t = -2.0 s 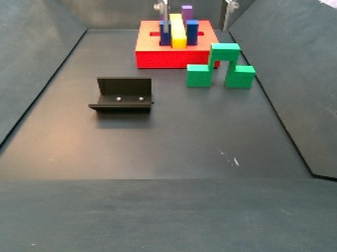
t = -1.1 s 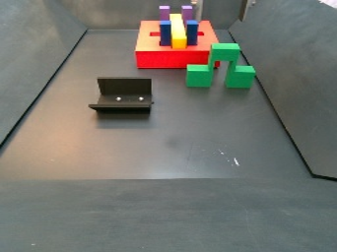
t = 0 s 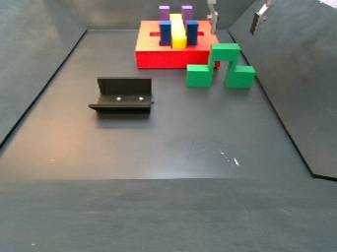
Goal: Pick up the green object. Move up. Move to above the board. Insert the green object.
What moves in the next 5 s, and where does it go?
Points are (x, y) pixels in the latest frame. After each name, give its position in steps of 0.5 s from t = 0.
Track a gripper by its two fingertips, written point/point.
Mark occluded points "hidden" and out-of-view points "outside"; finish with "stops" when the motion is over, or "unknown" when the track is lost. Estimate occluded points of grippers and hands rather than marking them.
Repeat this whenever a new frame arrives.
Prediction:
green arch-shaped block: (221, 66) (221, 66) (221, 66) (221, 66) (221, 66) (221, 66) (221, 66) (222, 66) (222, 64) (223, 58) (223, 51)
gripper: (213, 32)/(250, 33) (211, 33)/(248, 35) (210, 35)/(246, 37) (204, 40)/(241, 42) (209, 48)/(245, 49) (206, 55)/(241, 56) (206, 55)/(241, 56) (215, 54)/(231, 55) (215, 54)/(230, 54) (213, 54)/(229, 55) (216, 38)/(233, 38)

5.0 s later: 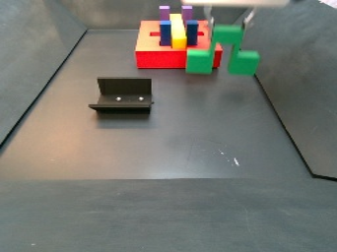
green arch-shaped block: (223, 51) (229, 23) hidden hidden hidden hidden (173, 0) (171, 3) (171, 4) (172, 5) (175, 5)
gripper: (216, 38)/(233, 38) outside outside outside outside outside outside outside outside outside outside

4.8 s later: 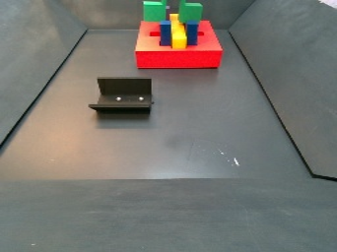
green arch-shaped block: (173, 5) (176, 5) (179, 6) (177, 7) (175, 7) (174, 7) (178, 8) (179, 9) (177, 9) (177, 10) (177, 12)

